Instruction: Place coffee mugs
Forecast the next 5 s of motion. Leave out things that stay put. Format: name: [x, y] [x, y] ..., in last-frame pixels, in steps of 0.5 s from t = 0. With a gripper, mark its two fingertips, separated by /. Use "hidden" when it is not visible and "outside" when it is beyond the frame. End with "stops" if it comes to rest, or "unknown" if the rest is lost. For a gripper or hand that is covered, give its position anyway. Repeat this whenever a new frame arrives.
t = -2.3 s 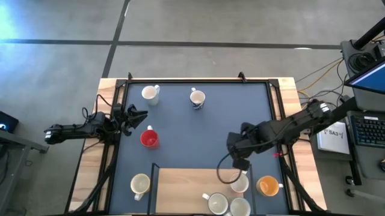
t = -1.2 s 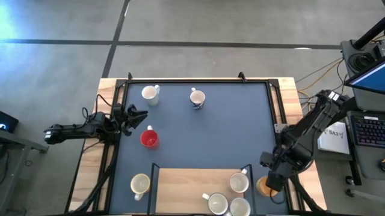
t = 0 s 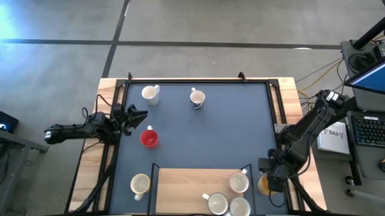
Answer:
orange mug: [269, 185] [261, 169] [245, 157] [232, 151] [225, 161] [221, 173] [218, 178] [217, 180] stops
robot's right gripper: [269, 178]/[269, 178] [263, 162]/[263, 162] [250, 150]/[250, 150] [234, 141]/[234, 141] [222, 148]/[222, 148] [217, 166]/[217, 166] [214, 171]/[213, 171] [215, 174]/[215, 173] [212, 176]/[212, 175] [212, 176]/[212, 175] [216, 175]/[215, 171]

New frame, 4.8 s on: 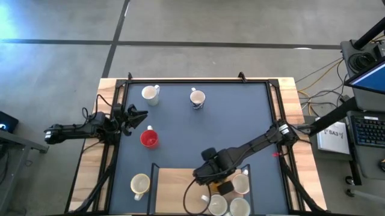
red mug: [150, 139] [150, 139] [150, 139] [150, 139] [150, 139] [150, 139] [150, 139] [150, 139] [151, 139] [154, 139] [164, 146]
robot's left gripper: [147, 112]/[147, 115] [147, 112]/[147, 115] [147, 112]/[147, 115] [147, 112]/[147, 115] [146, 105]/[146, 107] [153, 114]/[155, 116] [138, 131]/[142, 132] [140, 134]/[144, 136] [146, 137]/[148, 138] [151, 137]/[151, 137] [161, 136]/[162, 136]
robot's right gripper: [214, 176]/[212, 173] [217, 172]/[215, 169] [223, 151]/[223, 148] [232, 154]/[233, 152] [235, 147]/[236, 144] [241, 137]/[241, 135] [243, 137]/[244, 135] [243, 140]/[243, 138] stops

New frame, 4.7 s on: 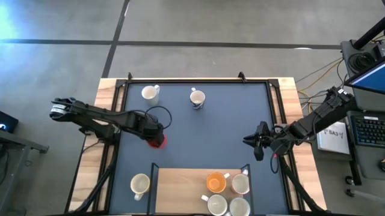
red mug: [156, 139] [169, 150] [179, 174] [188, 193] [191, 200] stops
robot's left gripper: [154, 136]/[154, 136] [169, 143]/[169, 143] [177, 170]/[177, 170] [183, 186]/[183, 186] [186, 195]/[187, 195] [189, 197]/[190, 197] [188, 197]/[190, 198] [190, 198]/[192, 199] [189, 198]/[191, 200] [185, 195]/[189, 198] [180, 177]/[184, 180]

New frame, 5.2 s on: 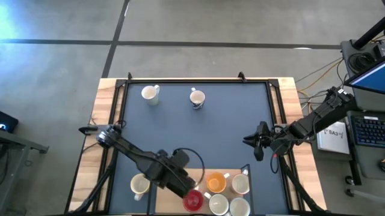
cream mug with yellow rim: [140, 185] [140, 185] [140, 185] [140, 185] [145, 164] [149, 143] [162, 144] [168, 167] [168, 190] [170, 201] [171, 203]
robot's left gripper: [178, 168]/[182, 172] [141, 155]/[145, 158] [134, 175]/[139, 179] [137, 179]/[138, 180] [134, 165]/[134, 165] [142, 137]/[142, 137] [156, 140]/[156, 140] [165, 161]/[165, 161] [165, 187]/[165, 187] [166, 196]/[166, 196] [167, 196]/[167, 197]

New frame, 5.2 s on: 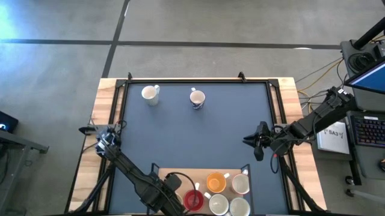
robot's left gripper: [167, 196]/[168, 197] [165, 198]/[166, 200] [164, 199]/[165, 201] [162, 199]/[164, 200] [166, 193]/[168, 194] [178, 187]/[181, 191] [188, 186]/[191, 190] [189, 191]/[192, 194] [189, 196]/[191, 198] [189, 191]/[190, 193] [181, 156]/[182, 158]

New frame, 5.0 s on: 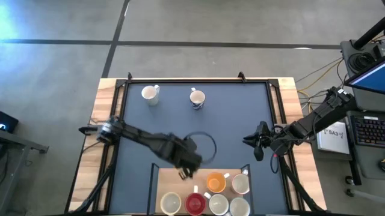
tall white mug: [151, 95] [151, 95] hidden hidden hidden hidden [157, 116] [166, 137] [174, 157] [175, 170] [175, 177]
robot's left gripper: [181, 156]/[182, 158] [154, 117]/[156, 120] [149, 99]/[152, 104] [152, 98]/[154, 101] [152, 100]/[152, 100] [152, 100]/[152, 100] [159, 119]/[159, 119] [168, 144]/[168, 144] [173, 166]/[173, 166] [171, 183]/[171, 183] [171, 189]/[171, 189]

